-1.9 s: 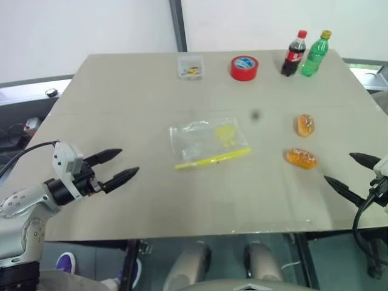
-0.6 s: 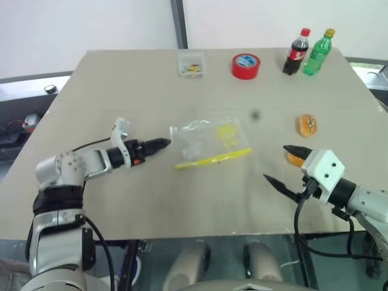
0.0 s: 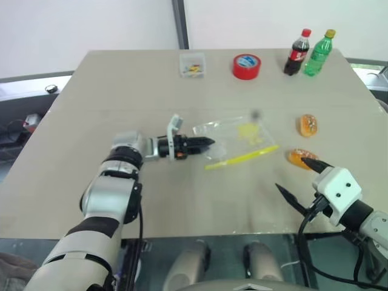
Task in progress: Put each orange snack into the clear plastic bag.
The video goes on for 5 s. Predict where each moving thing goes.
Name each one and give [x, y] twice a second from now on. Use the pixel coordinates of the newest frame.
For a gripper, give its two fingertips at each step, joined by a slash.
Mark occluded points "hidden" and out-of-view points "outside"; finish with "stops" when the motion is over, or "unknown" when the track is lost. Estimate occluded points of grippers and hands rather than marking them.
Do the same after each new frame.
clear zip bag with yellow seal: [235, 141] [244, 130] [232, 124] [223, 120] [225, 116] [224, 114] [220, 113] [223, 112] [216, 114] [209, 113] [201, 118]
long orange bread roll: [303, 158] [298, 156] [299, 156] [296, 155] [292, 154] [292, 154] [292, 154] [292, 154] [292, 154] hidden [295, 152]
orange bun with seed topping: [308, 125] [302, 123] [301, 122] [299, 121] [295, 119] hidden hidden [296, 119] stops
left gripper: [215, 141]/[210, 147] [230, 127]/[229, 130] [224, 119]/[224, 121] [216, 114]/[216, 116] [206, 119]/[209, 124] [214, 117]/[224, 134] [214, 116]/[223, 130] [210, 113]/[212, 119] [203, 117]/[202, 121] [201, 119]/[199, 124] [201, 125]/[197, 131]
right gripper: [301, 158]/[275, 183] [287, 150]/[267, 177] [269, 128]/[253, 150] [255, 120]/[250, 128] [261, 98]/[258, 103] [251, 99]/[248, 103] [246, 100]/[244, 105] [250, 109]/[247, 112] [250, 120]/[247, 123] [227, 124]/[225, 126] [217, 124]/[215, 126]

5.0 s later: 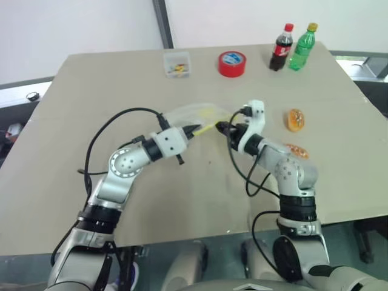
clear zip bag with yellow seal: [201, 118] [200, 127] [200, 136] [197, 126] [197, 122] [205, 128] [210, 131] [207, 131] [208, 141] [206, 143] [207, 145]
long orange bread roll: [295, 152] [289, 151] [290, 151] [290, 151] [292, 153] [292, 153] [281, 150] [244, 144] [235, 143] [219, 141] [217, 141]
left gripper: [201, 125]/[197, 131] [199, 136]/[194, 142] [192, 145]/[186, 153] [189, 130]/[186, 135] [189, 128]/[186, 133] [194, 136]/[189, 142] [194, 135]/[190, 141] [196, 136]/[192, 141] [198, 152]/[193, 158] [200, 159]/[196, 165] [201, 160]/[196, 166]
right gripper: [217, 124]/[215, 126] [209, 120]/[207, 123] [215, 125]/[210, 141] [216, 114]/[213, 139] [264, 123]/[251, 147] [303, 137]/[283, 157] [286, 145]/[278, 152] [249, 139]/[241, 145] [239, 139]/[231, 144] [222, 139]/[216, 143] [221, 139]/[215, 143]

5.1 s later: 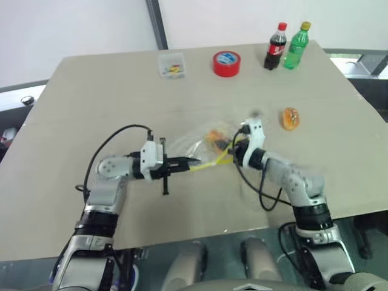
clear zip bag with yellow seal: [207, 145] [213, 150] [221, 140] [223, 138] [223, 139] [220, 141] [220, 145] [215, 152] [221, 147] [223, 143] [220, 142]
long orange bread roll: [217, 141] [207, 148] [217, 139] [221, 140] [220, 140] [220, 140] [219, 140] [218, 142] [218, 142] [216, 139] [217, 138]
orange bun with seed topping: [290, 118] [292, 119] [295, 119] hidden [287, 126] [267, 141] [250, 157] [237, 141] [239, 145] [233, 145] [233, 146]
left gripper: [201, 160]/[196, 166] [203, 159]/[196, 166] [201, 144]/[196, 151] [197, 134]/[193, 140] [198, 134]/[195, 139] [200, 139]/[197, 144] [202, 148]/[196, 155] [208, 166]/[203, 173] [204, 151]/[201, 157] [201, 141]/[198, 145] [196, 135]/[194, 139]
right gripper: [222, 139]/[215, 143] [209, 144]/[201, 147] [239, 137]/[224, 151] [289, 106]/[269, 116] [293, 117]/[280, 127] [276, 135]/[264, 143] [258, 152]/[247, 159] [241, 141]/[236, 147] [247, 136]/[235, 147] [269, 141]/[260, 158] [257, 144]/[255, 150]

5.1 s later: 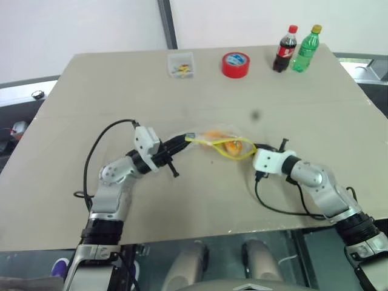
clear zip bag with yellow seal: [219, 142] [228, 113] [259, 122] [255, 121] [254, 121] [249, 113] [236, 97] [231, 126] [240, 125] stops
long orange bread roll: [218, 138] [228, 124] [264, 117] [262, 118] [262, 118] [256, 114] [237, 104] [232, 124] [238, 123] hidden hidden
orange bun with seed topping: [233, 146] [246, 118] [273, 113] [269, 116] [270, 117] [266, 113] [251, 103] [243, 127] [249, 127] hidden hidden
left gripper: [195, 134]/[193, 138] [192, 99]/[193, 102] [197, 106]/[200, 112] [203, 127]/[218, 146] [214, 126]/[222, 138] [213, 114]/[215, 118] [199, 84]/[200, 87] [206, 126]/[208, 129] [216, 121]/[217, 124] stops
right gripper: [255, 144]/[253, 149] [273, 97]/[271, 101] [292, 97]/[290, 101] [285, 104]/[283, 108] [284, 104]/[282, 107] [283, 97]/[281, 101] [278, 83]/[275, 90] [268, 136]/[261, 149] [239, 117]/[235, 132] [230, 113]/[228, 126] [227, 115]/[226, 123]

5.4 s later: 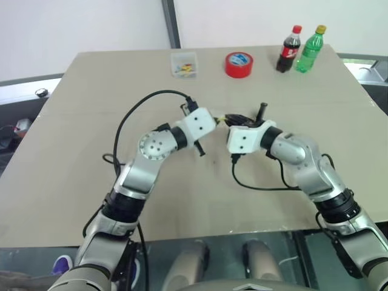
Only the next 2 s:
clear zip bag with yellow seal: [242, 126] [247, 126] [245, 126] [244, 104] [247, 130]
long orange bread roll: hidden [242, 129] [242, 129] [244, 114] [247, 125]
orange bun with seed topping: hidden [254, 132] [255, 129] [259, 113] [261, 127]
left gripper: [217, 118]/[219, 121] [218, 116]/[219, 119] [210, 115]/[212, 118] [208, 85]/[210, 88] [202, 137]/[206, 145]
right gripper: [225, 116]/[224, 120] [256, 118]/[255, 124] [282, 119]/[280, 124] [287, 82]/[285, 88] [297, 138]/[291, 145]

